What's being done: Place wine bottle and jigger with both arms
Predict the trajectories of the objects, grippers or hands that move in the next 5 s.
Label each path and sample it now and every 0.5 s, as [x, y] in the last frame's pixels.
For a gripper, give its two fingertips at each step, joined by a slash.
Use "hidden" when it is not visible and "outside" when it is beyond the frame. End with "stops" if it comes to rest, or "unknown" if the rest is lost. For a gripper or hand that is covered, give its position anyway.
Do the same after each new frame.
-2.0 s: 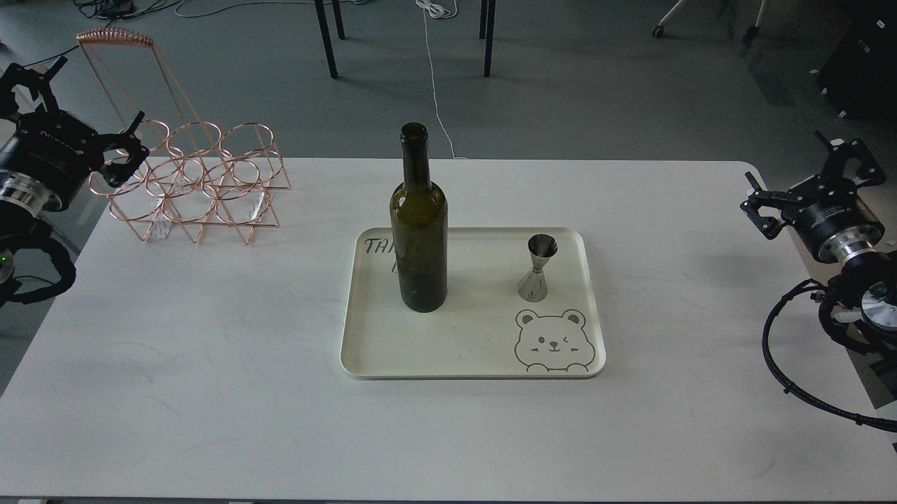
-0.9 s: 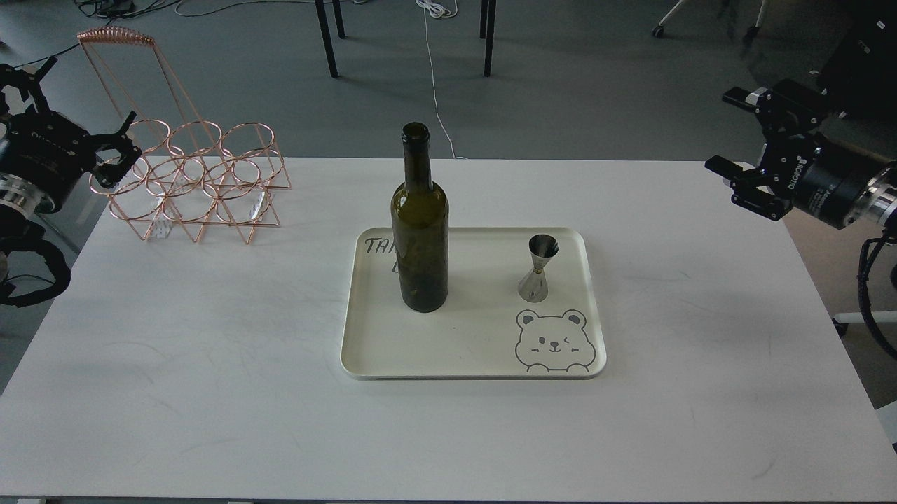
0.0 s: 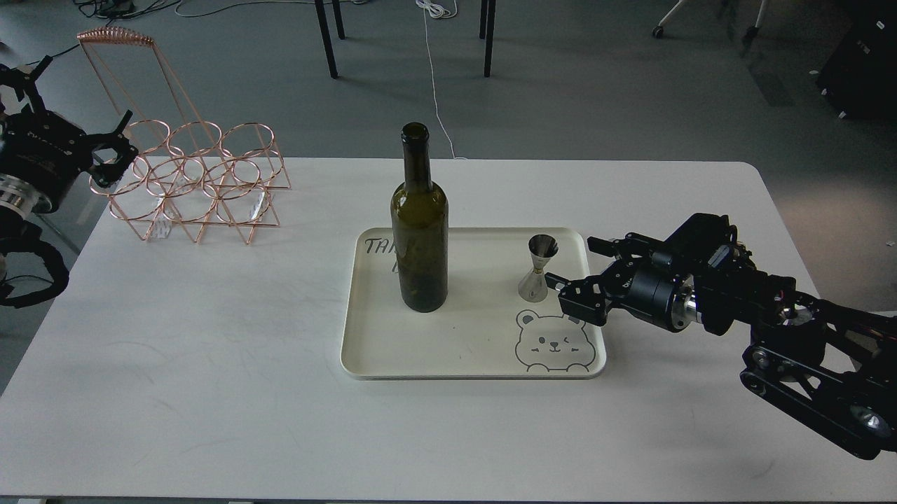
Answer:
steel jigger: [538, 267] [538, 267] [538, 267] [537, 266] [589, 215] [688, 214] [730, 257] [712, 273] [705, 275] stops
robot's left gripper: [50, 64]/[124, 111] [40, 69]/[115, 115] [33, 64]/[109, 110] [30, 62]/[107, 109] [24, 55]/[103, 102] [28, 45]/[107, 93] [27, 43]/[106, 92] [27, 43]/[106, 91] [15, 39]/[96, 88] [2, 35]/[85, 85] outside/[43, 77]
robot's right gripper: [549, 278]/[585, 249] [526, 283]/[556, 262] [510, 271]/[528, 260] [521, 260]/[523, 259] [559, 206]/[561, 205] [687, 186]/[689, 185] [719, 227]/[723, 226] [693, 255]/[702, 253] [676, 257]/[707, 252] [708, 273]/[760, 260] [831, 148]/[863, 178]

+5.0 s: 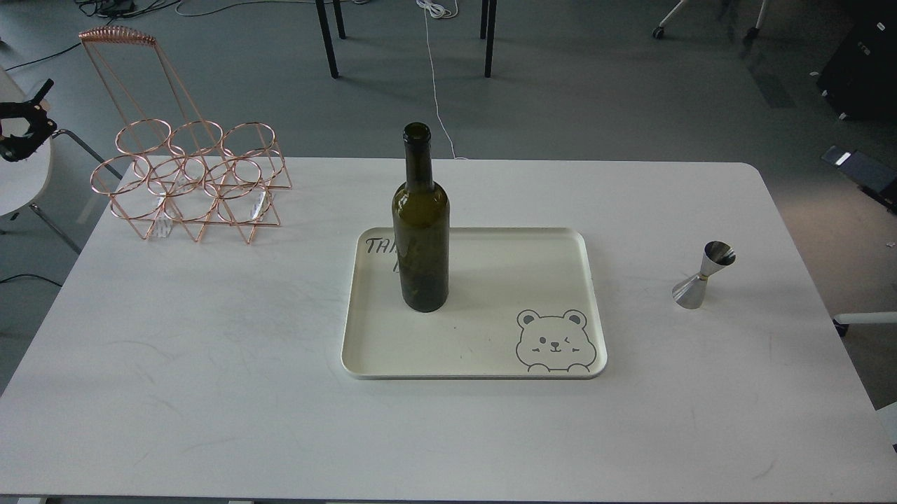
dark green wine bottle: [419, 225] [419, 225] [419, 225] [419, 225] [419, 225] [419, 225] [361, 181] [258, 111] [187, 91] [197, 95] [209, 115]
robot's left gripper: outside/[44, 76] [148, 28]/[164, 96] [332, 159]/[291, 150] [416, 172]/[372, 135] [446, 182]/[413, 152] [443, 160]/[428, 148] [405, 115]/[399, 111] outside outside outside [202, 16]/[190, 12]
robot's right gripper: [839, 138]/[868, 171] [890, 32]/[856, 95] outside/[870, 66] outside outside outside outside outside outside outside outside

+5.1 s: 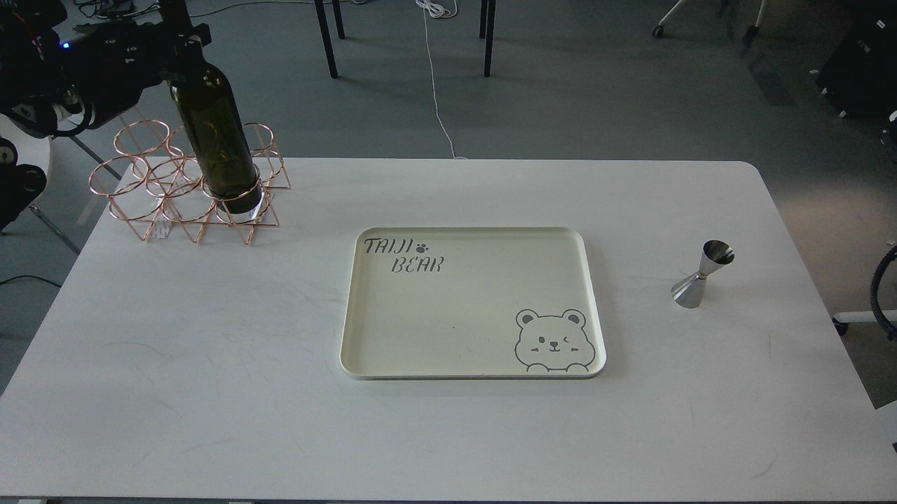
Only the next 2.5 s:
dark green wine bottle: [212, 119] [221, 144] [219, 151] stops
robot's left gripper: [204, 23]/[190, 19] [209, 46]/[180, 38] [215, 36]/[156, 26] outside/[40, 3] outside/[52, 85] [34, 98]/[114, 129]
robot's right gripper: outside outside outside outside outside outside/[857, 156]

